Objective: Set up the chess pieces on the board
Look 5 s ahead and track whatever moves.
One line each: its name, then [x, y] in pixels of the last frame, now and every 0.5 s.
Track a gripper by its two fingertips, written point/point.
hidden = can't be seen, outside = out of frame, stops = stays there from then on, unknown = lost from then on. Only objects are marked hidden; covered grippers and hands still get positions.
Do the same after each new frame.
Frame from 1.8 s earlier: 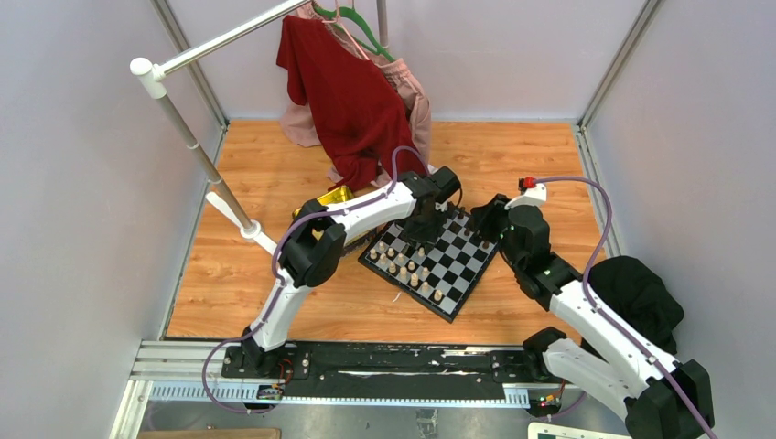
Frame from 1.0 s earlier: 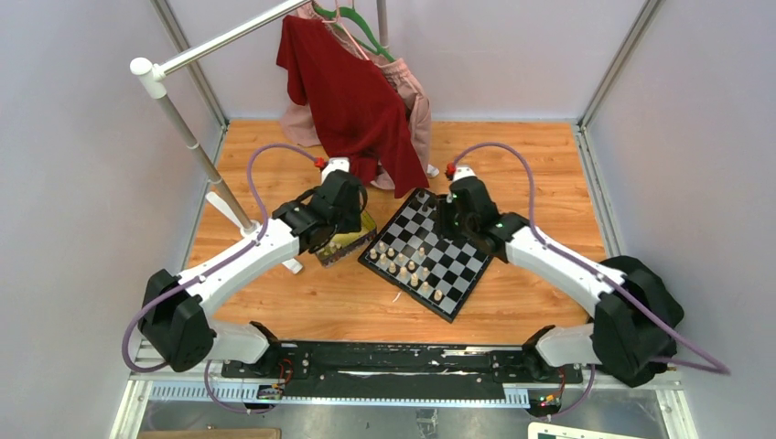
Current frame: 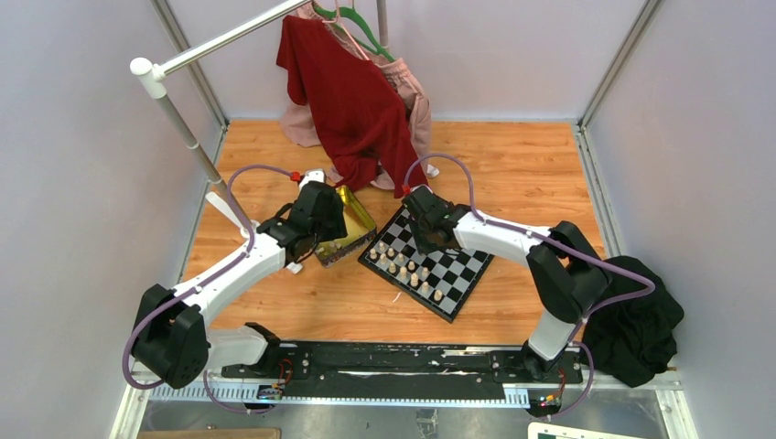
light wooden chess pawn: [421, 252] hidden hidden hidden hidden hidden [433, 279] stops
right gripper: [418, 252]/[427, 249] [428, 263]/[435, 259] [437, 274]/[444, 270] [433, 278]/[439, 274] [431, 280]/[437, 276] [429, 282]/[438, 276] [428, 275]/[439, 270] [428, 269]/[439, 264] [429, 267]/[440, 263] [435, 264]/[446, 259] [452, 255]/[462, 251]

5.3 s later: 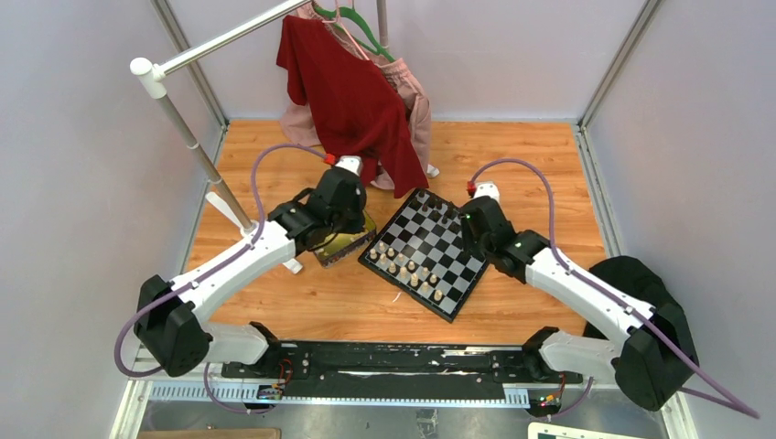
left gripper: [350, 232]/[358, 230] [396, 269]/[402, 267] [441, 298]/[447, 294] [450, 302]/[456, 298] [451, 305]/[457, 302] [447, 303]/[453, 299] [446, 303]/[452, 299] [446, 305]/[454, 300] [446, 305]/[459, 298] [419, 271]/[433, 265] [370, 239]/[385, 232]
right gripper: [463, 250]/[473, 245] [493, 234]/[502, 227] [501, 226]/[509, 218] [523, 220]/[531, 211] [537, 210]/[544, 202] [535, 207]/[543, 198] [534, 205]/[541, 197] [533, 205]/[541, 196] [533, 204]/[540, 196] [526, 193]/[534, 184] [477, 180]/[484, 169]

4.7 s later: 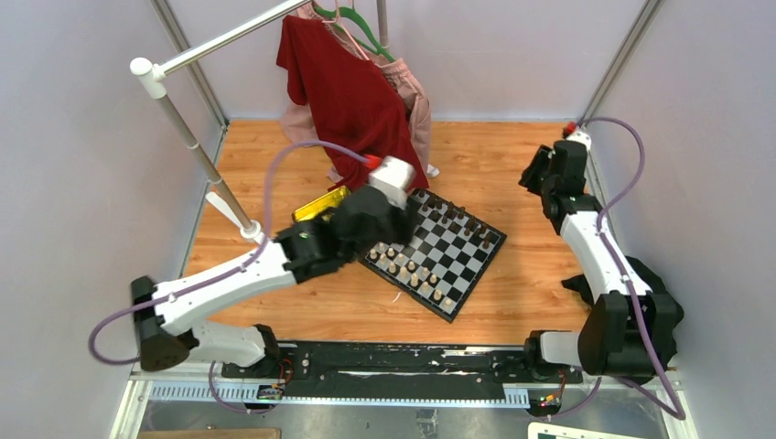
gold rectangular tin: [335, 224] [335, 224] [335, 224] [335, 224] [335, 224] [332, 222] [326, 216] [323, 212] [327, 210] [344, 212] [357, 211]
left gripper: [395, 244]/[410, 238] [348, 235]/[363, 227] [315, 239]/[330, 230] [310, 257]/[324, 249] [314, 261]/[326, 251] [313, 257]/[320, 250] [304, 253]/[311, 249] [299, 251]/[305, 247] [300, 251]/[308, 245] [312, 249]/[319, 243] [320, 242]/[328, 237]
right gripper: [520, 184]/[529, 175] [441, 176]/[446, 164] [388, 185]/[392, 175] [389, 213]/[397, 209] [399, 221]/[409, 218] [398, 223]/[408, 221] [396, 223]/[405, 221] [393, 224]/[403, 222] [391, 227]/[401, 224] [377, 238]/[387, 233] [362, 248]/[373, 244]

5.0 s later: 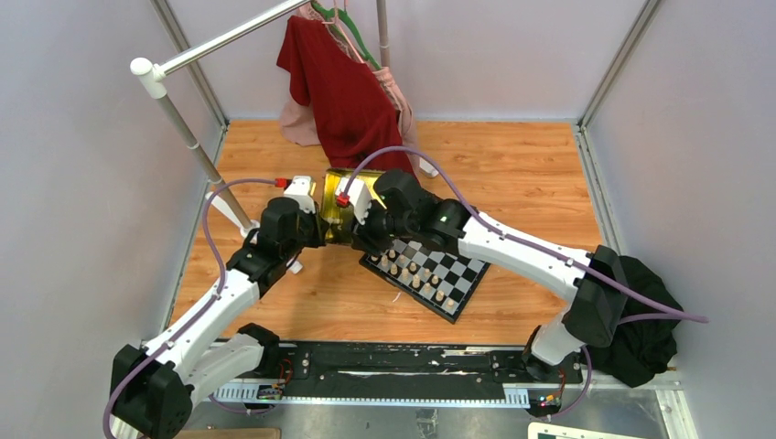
gold rectangular tin: [358, 211] [371, 224] [374, 229] [376, 230] [377, 230] [377, 230] [377, 230] [374, 229] [369, 226] [362, 221] [348, 214]
left gripper: [320, 241]/[329, 236] [330, 247]/[339, 242] [332, 248]/[340, 243] [334, 249]/[342, 244] [334, 250]/[343, 245] [335, 250]/[343, 245] [334, 250]/[343, 245] [331, 250]/[340, 245] [326, 249]/[335, 244] [319, 242]/[328, 238] [309, 227]/[317, 225]
right gripper: [361, 249]/[372, 245] [355, 245]/[366, 241] [355, 245]/[366, 241] [354, 245]/[365, 242] [352, 249]/[363, 245] [351, 250]/[361, 247] [350, 251]/[360, 247] [352, 250]/[360, 246] [352, 245]/[359, 242] [354, 242]/[361, 238] [360, 231]/[367, 227]

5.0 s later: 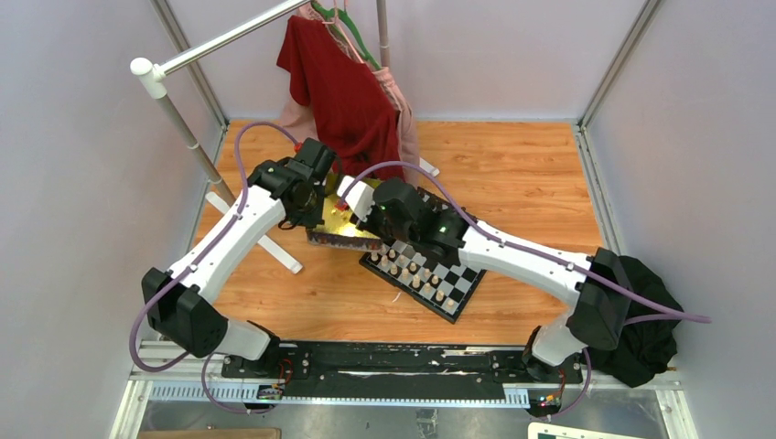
gold rectangular tin: [347, 213] [333, 258] [329, 258] [317, 252] [315, 235] [310, 224] [304, 214] [301, 208] [304, 209] [304, 209] [312, 218]
left gripper: [308, 226]/[316, 224] [292, 269]/[300, 267] [288, 271]/[297, 268] [281, 271]/[290, 268] [282, 261]/[290, 258] [285, 258]/[293, 254] [289, 255]/[296, 250] [290, 254]/[298, 248] [292, 255]/[300, 249] [291, 254]/[302, 247] [292, 255]/[306, 247]
right gripper: [360, 230]/[367, 227] [362, 227]/[370, 223] [361, 228]/[368, 225] [358, 231]/[366, 227] [355, 230]/[363, 228] [344, 220]/[356, 227] [334, 210]/[348, 227] [328, 204]/[346, 225] [327, 194]/[343, 213] [328, 191]/[339, 205] [331, 194]/[339, 202]

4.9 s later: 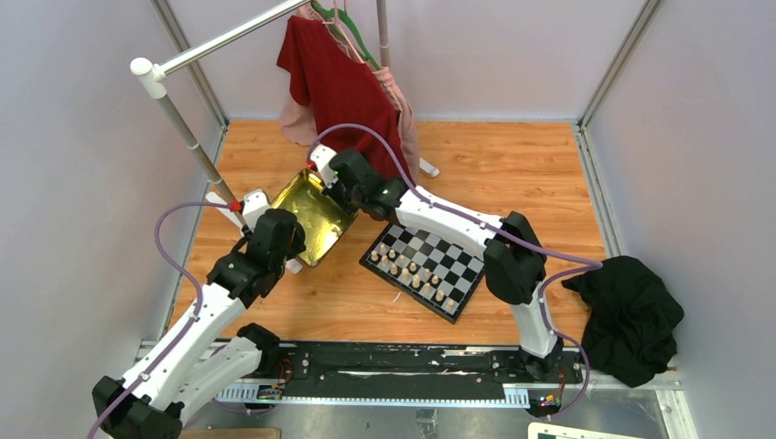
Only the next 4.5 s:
gold rectangular tin: [310, 218] [319, 215] [325, 216] stops
left gripper: [290, 256]/[304, 247] [303, 253]/[318, 245] [312, 253]/[328, 246] [321, 247]/[337, 238] [323, 242]/[340, 231] [325, 238]/[343, 224] [326, 238]/[345, 224] [330, 234]/[348, 222] [331, 232]/[347, 222] [326, 227]/[339, 218]
right gripper: [330, 194]/[338, 203] [338, 193]/[346, 200] [343, 195]/[350, 202] stops

